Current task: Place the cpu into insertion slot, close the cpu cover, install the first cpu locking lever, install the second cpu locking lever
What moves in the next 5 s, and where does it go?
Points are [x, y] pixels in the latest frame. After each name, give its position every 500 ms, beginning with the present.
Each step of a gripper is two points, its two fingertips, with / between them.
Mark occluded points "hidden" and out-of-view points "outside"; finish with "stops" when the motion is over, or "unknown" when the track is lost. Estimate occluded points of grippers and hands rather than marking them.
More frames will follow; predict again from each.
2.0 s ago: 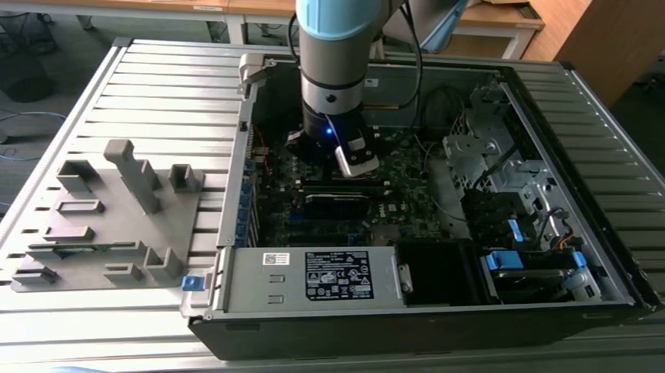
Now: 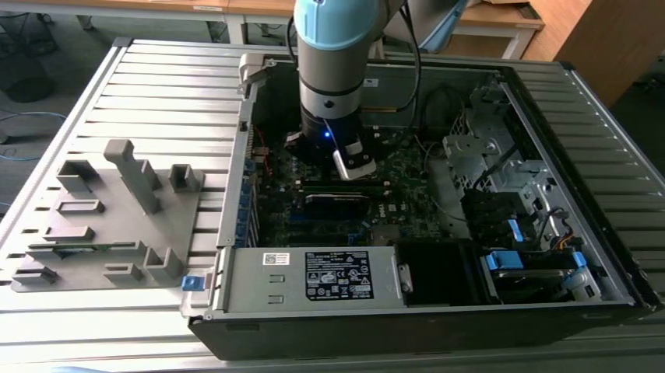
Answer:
gripper: [330, 175]/[330, 175] [330, 174]/[330, 174] [330, 174]/[330, 174] [329, 174]/[329, 174] [326, 176]/[326, 176] [325, 176]/[325, 176] [325, 171]/[325, 171] [326, 163]/[326, 163] [327, 162]/[326, 162] [338, 162]/[337, 162] [350, 162]/[350, 162]

